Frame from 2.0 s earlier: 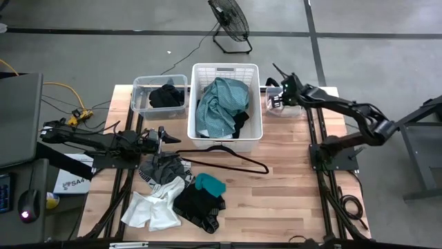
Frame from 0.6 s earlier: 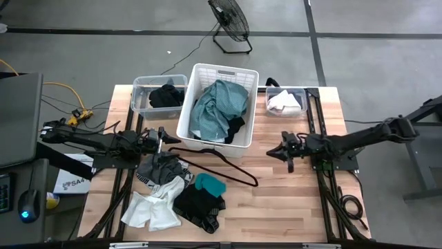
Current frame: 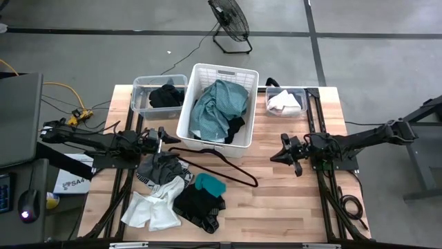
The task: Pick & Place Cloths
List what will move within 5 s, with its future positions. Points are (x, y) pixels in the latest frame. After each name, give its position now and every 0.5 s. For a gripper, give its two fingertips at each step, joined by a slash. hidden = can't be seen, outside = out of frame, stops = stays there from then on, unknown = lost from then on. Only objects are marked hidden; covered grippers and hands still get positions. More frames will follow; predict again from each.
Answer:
gray underwear: (164, 170) (164, 170) (164, 170) (164, 170) (164, 170) (164, 171) (164, 172) (164, 172) (161, 170) (161, 160) (164, 150)
robot's left gripper: (181, 143)/(180, 156) (181, 142)/(180, 155) (180, 144)/(180, 156) (172, 141)/(174, 153) (161, 147)/(166, 156) (157, 154)/(165, 163) (160, 164)/(168, 174) (161, 167)/(164, 172) (156, 167)/(156, 167) (153, 153)/(153, 153) (160, 146)/(161, 146)

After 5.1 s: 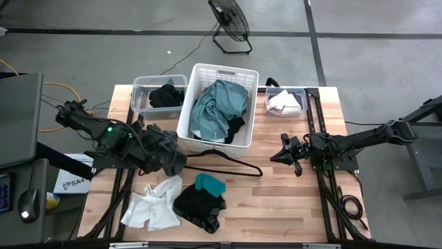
gray underwear: (164, 148) (168, 134) (163, 105) (154, 77) (158, 72) (158, 80) (158, 87) (160, 91) (162, 94) stops
robot's left gripper: (162, 143)/(162, 143) (165, 125)/(166, 125) (157, 91)/(157, 92) (145, 65)/(145, 66) (149, 55)/(150, 55) (150, 60)/(150, 60) (160, 86)/(160, 86) (165, 95)/(165, 95) (164, 98)/(165, 98) (162, 97)/(169, 100) (160, 93)/(170, 97)

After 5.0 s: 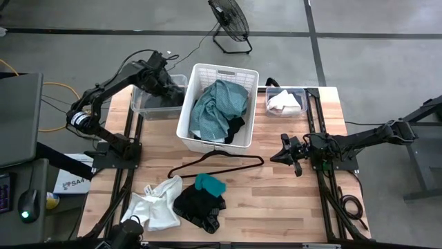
robot's left gripper: (160, 93)/(170, 97) (161, 88)/(171, 93) (163, 75)/(167, 77) (161, 72)/(167, 75) (162, 71)/(172, 75) (164, 76)/(170, 79) (163, 85)/(163, 85) (163, 99)/(163, 99) (160, 90)/(165, 93) (156, 95)/(163, 100) (159, 116)/(166, 125)

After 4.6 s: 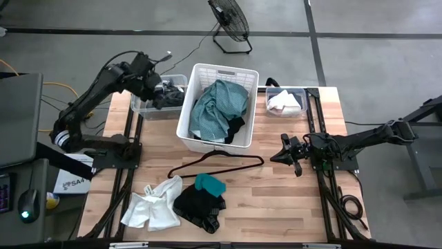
white underwear: (154, 206) (154, 206) (154, 206) (154, 206) (154, 206) (154, 206) (154, 207) (157, 209) (163, 201) (169, 156) (174, 111)
robot's left gripper: (157, 98)/(164, 103) (159, 121)/(165, 130) (161, 151)/(165, 161) (160, 172)/(162, 184) (157, 183)/(155, 195) (156, 189)/(153, 200) (158, 190)/(157, 200) (158, 205)/(158, 205) (161, 198)/(161, 199) (164, 162)/(164, 163) (166, 116)/(167, 116)

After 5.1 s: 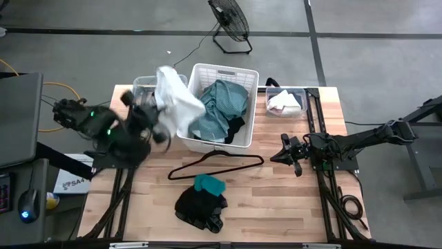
white underwear: (175, 102) (157, 84) (153, 80) (157, 88) (160, 93) (161, 94) (162, 96) stops
robot's left gripper: (164, 103)/(164, 104) (148, 71)/(149, 71) (146, 73)/(146, 73) (157, 82)/(157, 83) (164, 82)/(164, 83) (166, 85)/(167, 85) (170, 89)/(170, 89) (172, 92)/(172, 93) (173, 91)/(174, 92) (168, 87)/(173, 91) (161, 93)/(165, 99)

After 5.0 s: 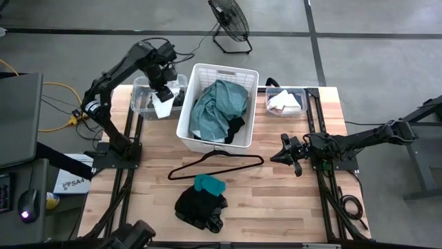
robot's left gripper: (161, 93)/(165, 99) (166, 98)/(170, 104) (170, 100)/(171, 107) (150, 111)/(152, 119) (155, 111)/(156, 119) (156, 112)/(156, 120) (161, 110)/(161, 118) (161, 111)/(161, 111) (156, 98)/(156, 98) (158, 89)/(158, 89) (162, 95)/(162, 95)

